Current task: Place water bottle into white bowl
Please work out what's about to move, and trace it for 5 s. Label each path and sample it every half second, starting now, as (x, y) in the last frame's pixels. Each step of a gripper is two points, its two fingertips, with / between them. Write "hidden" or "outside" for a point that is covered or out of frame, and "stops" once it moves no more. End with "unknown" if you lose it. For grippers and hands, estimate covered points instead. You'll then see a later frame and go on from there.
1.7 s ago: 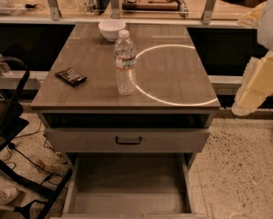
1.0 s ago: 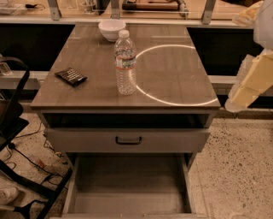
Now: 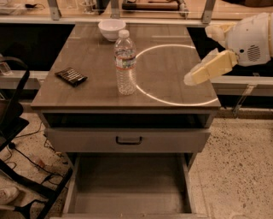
clear plastic water bottle: (125, 64) (125, 64) (125, 64) (125, 64) (125, 64) (125, 64) (125, 64) (125, 64) (123, 65) (122, 65) (120, 65)
robot gripper: (186, 81)/(207, 30) (178, 79)/(199, 32) (169, 77)/(190, 35) (158, 76)/(180, 38) (145, 78)/(168, 45) (132, 80)/(155, 50) (124, 81)/(145, 50) (116, 79)/(134, 50) (110, 69)/(119, 53) (110, 67)/(117, 54) (108, 66)/(115, 53)

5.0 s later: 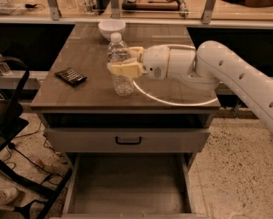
clear plastic water bottle: (120, 65) (114, 50) (105, 29) (99, 14) (103, 12) (107, 10) (112, 7) (114, 5) stops
robot gripper: (108, 66)/(115, 53) (102, 50)/(109, 38) (92, 27)/(99, 17) (85, 10)/(92, 1) (89, 8)/(96, 0) (95, 5)/(102, 0) (100, 3)/(107, 0) (104, 1)/(110, 0) stops

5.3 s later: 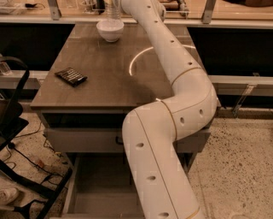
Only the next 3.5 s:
clear plastic water bottle: (113, 6) (108, 8) (107, 10) (108, 12) (108, 14) stops
robot gripper: (104, 0)/(110, 0) (97, 2)/(105, 0) (95, 3)/(103, 0) (97, 5)/(105, 0) (98, 7)/(106, 1) (98, 9)/(106, 3) (98, 9)/(106, 3) (96, 11)/(109, 2)

